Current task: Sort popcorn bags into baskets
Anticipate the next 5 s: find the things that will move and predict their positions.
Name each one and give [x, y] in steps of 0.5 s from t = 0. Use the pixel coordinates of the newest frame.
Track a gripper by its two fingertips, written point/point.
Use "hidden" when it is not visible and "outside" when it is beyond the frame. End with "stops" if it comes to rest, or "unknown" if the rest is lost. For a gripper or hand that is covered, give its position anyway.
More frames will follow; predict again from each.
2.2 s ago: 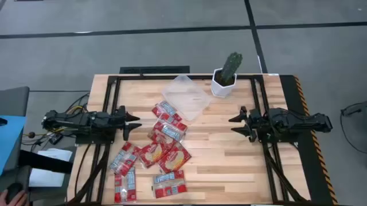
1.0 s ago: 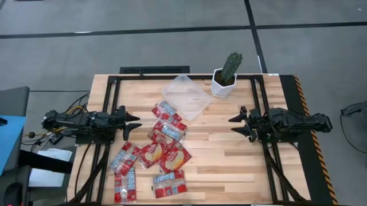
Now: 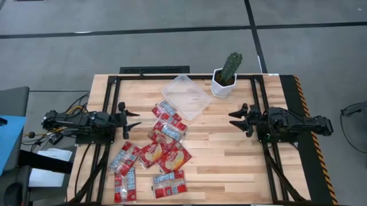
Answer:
red popcorn bag: [153, 153] [153, 153] [153, 153] [153, 153] [153, 153] [153, 153] [154, 153] [159, 154] [169, 132] [179, 95] [180, 88]
robot's left gripper: [141, 115]/[142, 122] [139, 108]/[141, 110] [136, 103]/[138, 105] [149, 124]/[150, 126] [151, 132]/[154, 139] [150, 138]/[153, 149] [150, 143]/[152, 150] [154, 150]/[154, 150] [168, 128]/[168, 128] [176, 85]/[176, 85] [180, 85]/[180, 85]
robot's right gripper: [230, 121]/[229, 114] [230, 120]/[229, 113] [231, 118]/[229, 115] [230, 116]/[229, 113] [230, 116]/[229, 112] [230, 116]/[229, 112] [230, 116]/[229, 112] [230, 115]/[229, 112] [230, 115]/[229, 112] [230, 113]/[230, 109] [230, 111]/[230, 108]

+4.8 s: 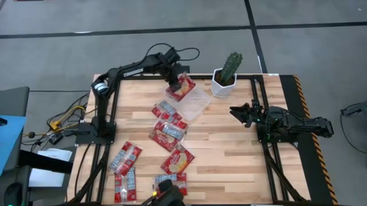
red popcorn bag: [171, 126] [171, 126] [171, 126] [171, 126] [172, 126] [175, 123] [173, 122] [166, 119] [174, 111] [182, 102] [189, 96]
red popcorn bag: [165, 137] [165, 137] [165, 137] [165, 137] [166, 137] [169, 134] [167, 130] [163, 134] stops
robot's left gripper: [179, 83]/[179, 83] [178, 83]/[179, 85] [170, 83]/[172, 89] [168, 109]/[167, 118] [171, 124]/[169, 133] [169, 125]/[167, 133] [166, 127]/[166, 128] [171, 128]/[171, 128] [181, 102]/[181, 102] [187, 95]/[187, 95] [194, 97]/[194, 97]

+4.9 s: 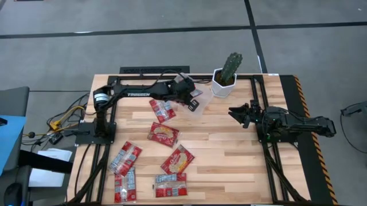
red popcorn bag: [189, 96] [193, 99] [196, 101] [196, 101] [196, 101] [196, 101] [199, 102] stops
red popcorn bag: [162, 109] [162, 109] [162, 109] [162, 109] [162, 109] [162, 109] [166, 106] [168, 101] [170, 95] [181, 87] [187, 86]
robot's left gripper: [192, 97]/[192, 97] [199, 99]/[199, 99] [198, 98]/[201, 102] [165, 77]/[170, 82] [150, 106]/[156, 106] [156, 112]/[162, 111] [159, 112]/[160, 112] [155, 115]/[155, 115] [158, 101]/[158, 101] [178, 86]/[178, 86] [184, 83]/[184, 84]

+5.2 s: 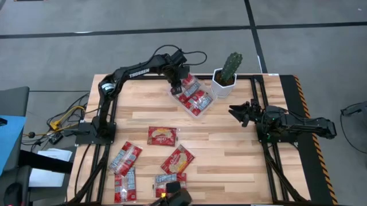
red popcorn bag: [162, 136] [162, 136] [162, 136] [163, 136] [164, 136] [165, 135] [167, 134] [175, 127] [184, 116] [194, 96] [196, 99]
robot's left gripper: [181, 85]/[181, 85] [181, 84]/[181, 85] [174, 86]/[175, 91] [168, 118]/[167, 124] [165, 125]/[164, 132] [160, 128]/[159, 135] [160, 132]/[160, 132] [170, 126]/[170, 126] [182, 103]/[182, 103] [188, 95]/[188, 95] [192, 97]/[192, 97]

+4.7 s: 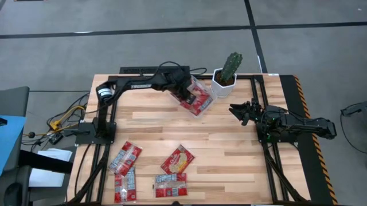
red popcorn bag: [177, 161] [177, 161] [177, 161] [177, 161] [177, 161] [178, 161] [178, 161] [179, 161] [177, 152] [175, 128] [177, 103]
robot's left gripper: [190, 97]/[190, 97] [193, 96]/[193, 97] [195, 96]/[197, 98] [181, 102]/[183, 106] [168, 132]/[171, 139] [170, 141]/[173, 149] [174, 149]/[177, 157] [172, 155]/[173, 159] [173, 145]/[173, 145] [171, 123]/[172, 123] [173, 90]/[173, 90]

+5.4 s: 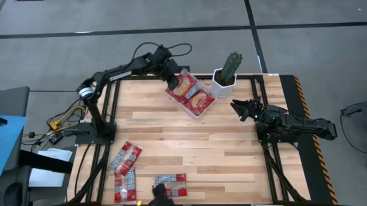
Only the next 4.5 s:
red popcorn bag: [170, 186] [170, 186] [170, 186] [170, 186] [170, 186] [170, 186] [172, 187] [175, 187] [177, 166] [184, 129]
robot's left gripper: [178, 80]/[178, 80] [183, 82]/[183, 82] [182, 81]/[184, 82] [166, 95]/[167, 99] [166, 137]/[165, 144] [170, 160]/[168, 171] [169, 172]/[168, 184] [167, 181]/[167, 182] [168, 165]/[168, 165] [180, 124]/[180, 124]

